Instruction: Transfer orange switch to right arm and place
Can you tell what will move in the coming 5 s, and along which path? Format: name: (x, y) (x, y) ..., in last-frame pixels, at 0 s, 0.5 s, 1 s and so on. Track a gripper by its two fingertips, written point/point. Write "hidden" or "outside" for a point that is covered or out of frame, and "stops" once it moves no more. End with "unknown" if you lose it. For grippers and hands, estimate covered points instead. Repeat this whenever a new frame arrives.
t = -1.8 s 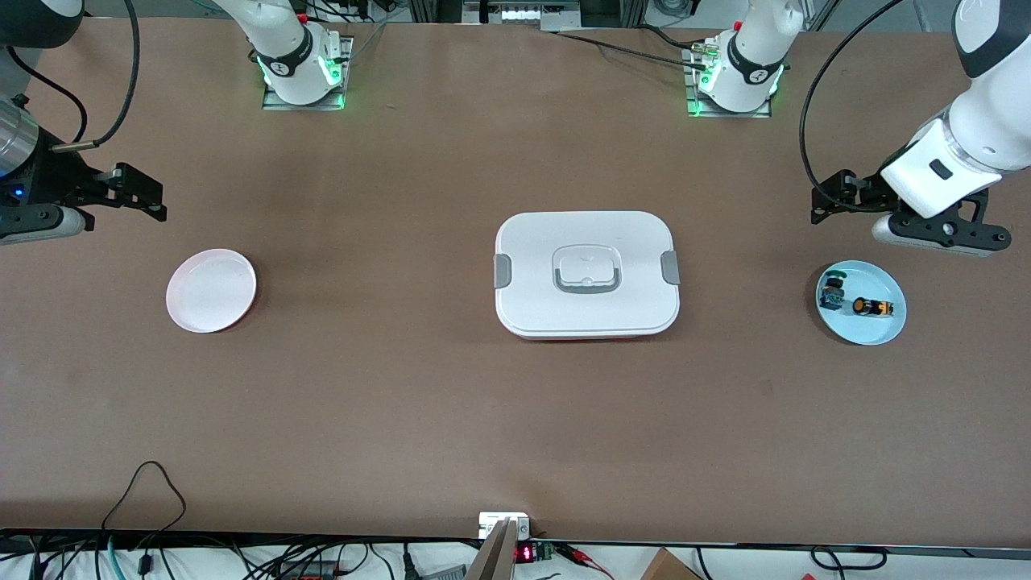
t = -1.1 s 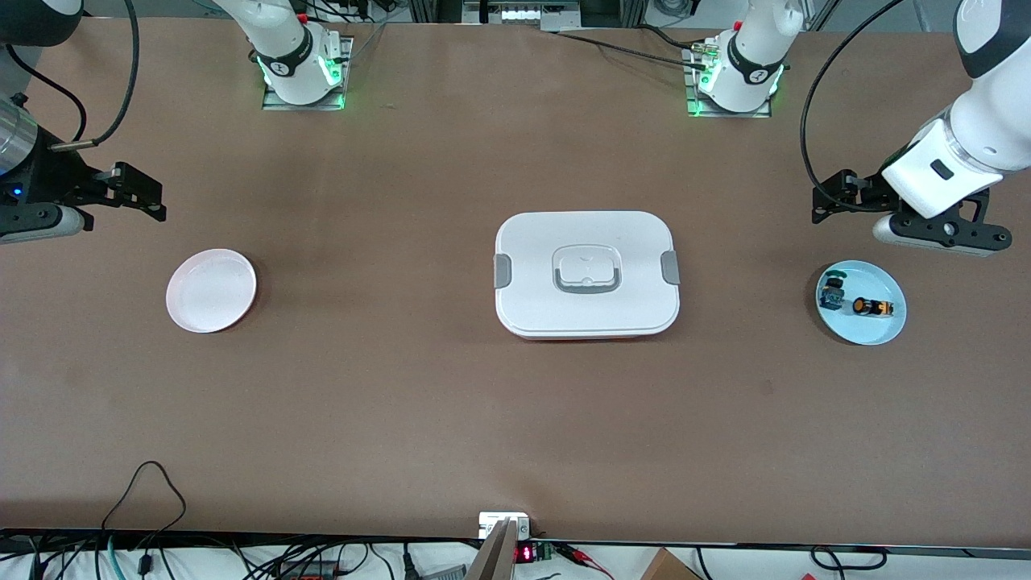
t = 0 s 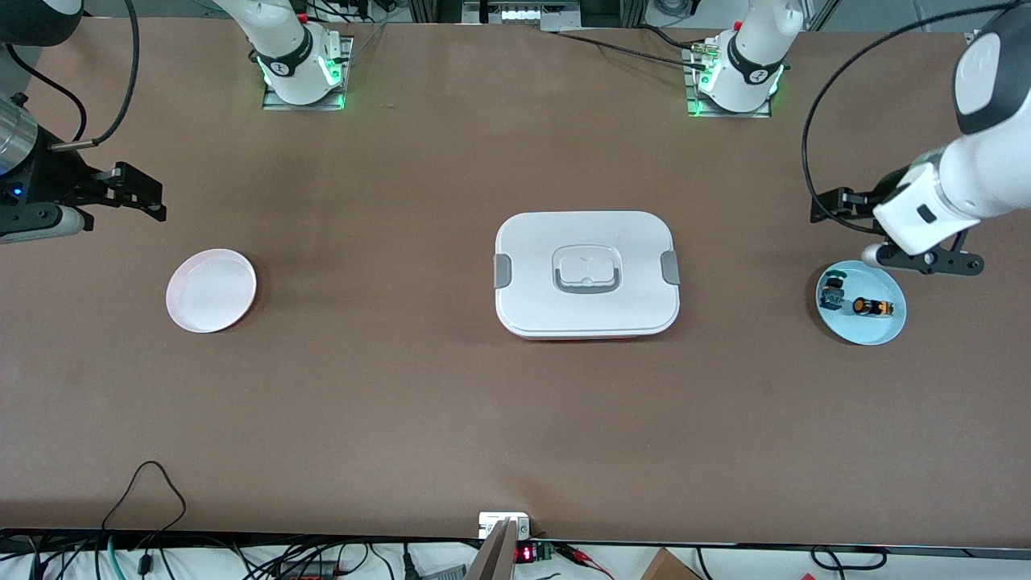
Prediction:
orange and black switch: (872, 306) (872, 306) (872, 306) (872, 306) (872, 306) (872, 306) (872, 306) (869, 305) (868, 304) (880, 301) (873, 284)
robot's left gripper: (813, 216)/(870, 223) (847, 259)/(899, 261) (859, 315)/(903, 321) (867, 311)/(908, 319) (859, 306)/(896, 313) (854, 309)/(892, 317) (861, 306)/(897, 314) (850, 302)/(883, 309) (851, 304)/(878, 310) (862, 307)/(890, 315) (864, 274)/(894, 288)

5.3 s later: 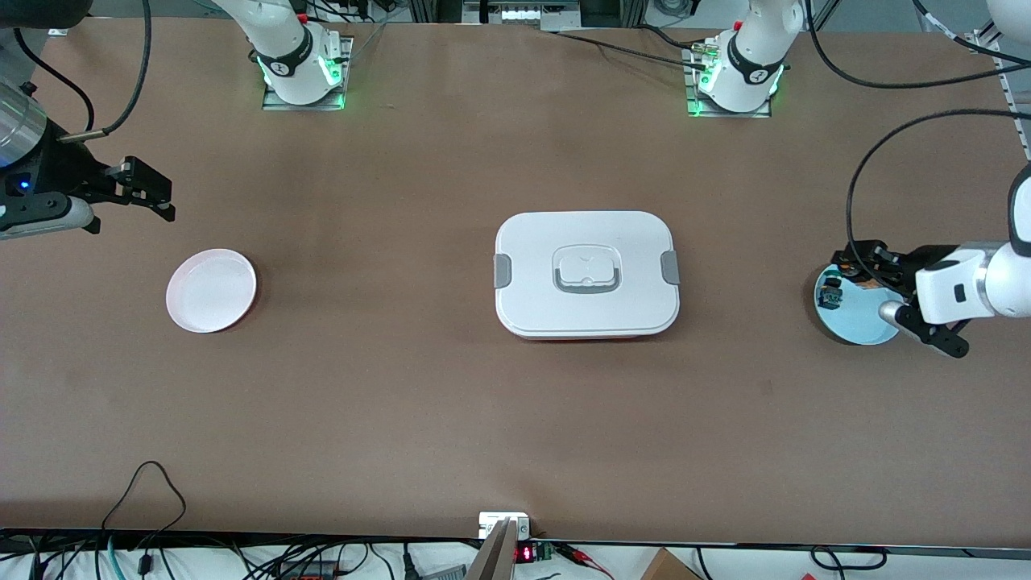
orange and black switch: (862, 269) (774, 249) (679, 250) (583, 251) (486, 253) (483, 253) (483, 253) (483, 253) (484, 253) (484, 253) (469, 256)
robot's left gripper: (835, 259)/(865, 278) (757, 233)/(775, 259) (625, 243)/(634, 270) (524, 237)/(523, 277) (474, 222)/(468, 263) (476, 224)/(470, 265) (476, 224)/(471, 264) (476, 224)/(471, 264) (477, 225)/(471, 265) (483, 220)/(476, 272) (547, 216)/(537, 264)
robot's right gripper: (101, 227)/(169, 216) (96, 212)/(162, 203) (188, 193)/(236, 174) (283, 203)/(302, 183) (378, 226)/(383, 219) (444, 241)/(447, 242) (479, 246)/(481, 254) (486, 249)/(488, 255) (491, 251)/(492, 254) (492, 251)/(492, 254) (483, 259)/(484, 262)

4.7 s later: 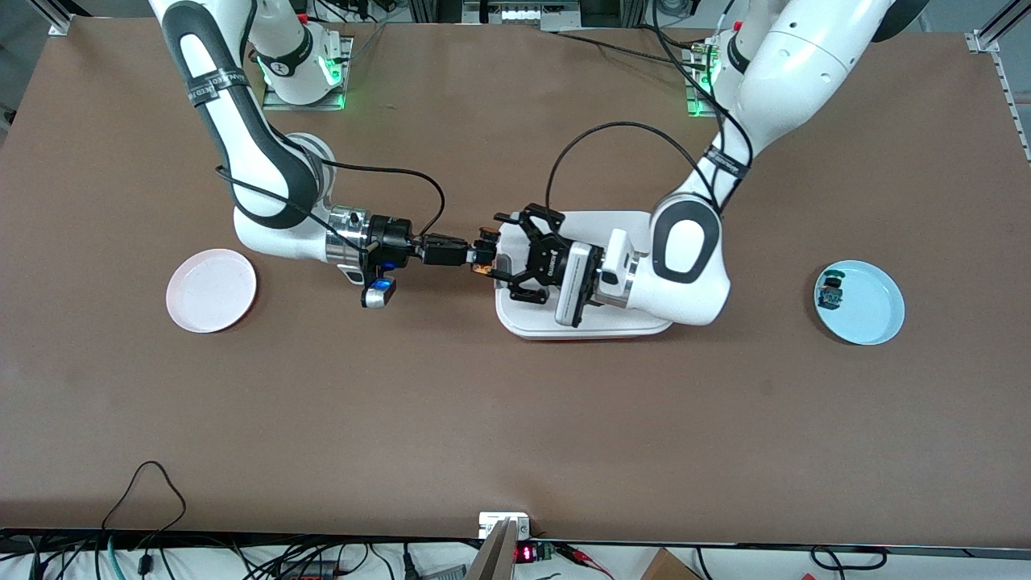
orange and black switch: (483, 253) (457, 259) (379, 254) (300, 235) (216, 246) (202, 258) (208, 268) (215, 277) (223, 282) (232, 285) (230, 287)
robot's left gripper: (495, 218)/(487, 269) (591, 212)/(584, 256) (671, 207)/(683, 241) (733, 228)/(771, 261) (794, 237)/(850, 265) (821, 267)/(887, 272) (836, 224)/(897, 226) (829, 225)/(891, 228) stops
robot's right gripper: (490, 253)/(491, 257) (465, 261)/(467, 264) (388, 255)/(390, 256) (300, 242)/(309, 239) (209, 254)/(226, 249) (195, 268)/(214, 263) (200, 273)/(217, 269) (203, 288)/(219, 284) (216, 295)/(231, 291) (216, 295)/(241, 289) (189, 290)/(234, 281)

